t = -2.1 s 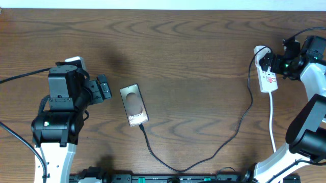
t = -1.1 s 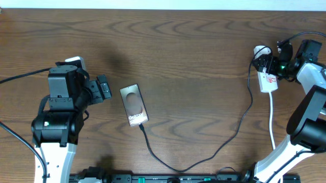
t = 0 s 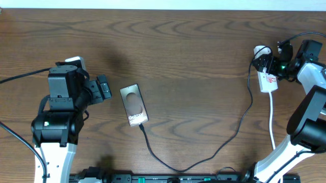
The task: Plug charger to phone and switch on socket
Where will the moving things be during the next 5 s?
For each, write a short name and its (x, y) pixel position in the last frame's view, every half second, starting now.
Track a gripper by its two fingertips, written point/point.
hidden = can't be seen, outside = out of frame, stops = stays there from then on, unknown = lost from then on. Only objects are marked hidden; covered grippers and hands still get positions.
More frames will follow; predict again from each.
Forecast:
robot's right gripper: (253, 62)/(271, 68) (253, 62)/(271, 67) (253, 62)/(271, 67) (253, 61)/(271, 67) (252, 60)/(270, 66) (252, 59)/(269, 65) (252, 60)/(269, 67) (255, 61)/(271, 69) (274, 61)/(293, 72) (282, 49)/(301, 62) (282, 49)/(301, 62)

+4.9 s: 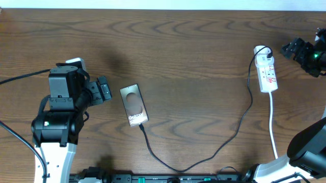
robot's left gripper: (77, 87)/(106, 81) (76, 93)/(105, 87) (71, 99)/(101, 95) (77, 103)/(105, 100) (82, 106)/(108, 103) stops
robot's right gripper: (282, 49)/(301, 62) (282, 49)/(301, 62) (282, 49)/(301, 62) (282, 49)/(301, 62) (282, 49)/(301, 62) (282, 49)/(301, 62) (282, 49)/(301, 62) (282, 49)/(301, 62) (284, 44)/(306, 56) (256, 59)/(286, 61) (239, 104)/(266, 104)

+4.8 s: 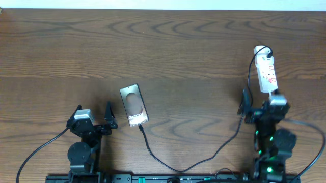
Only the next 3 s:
robot's right gripper: (243, 93)/(272, 93) (242, 104)/(270, 105) stops

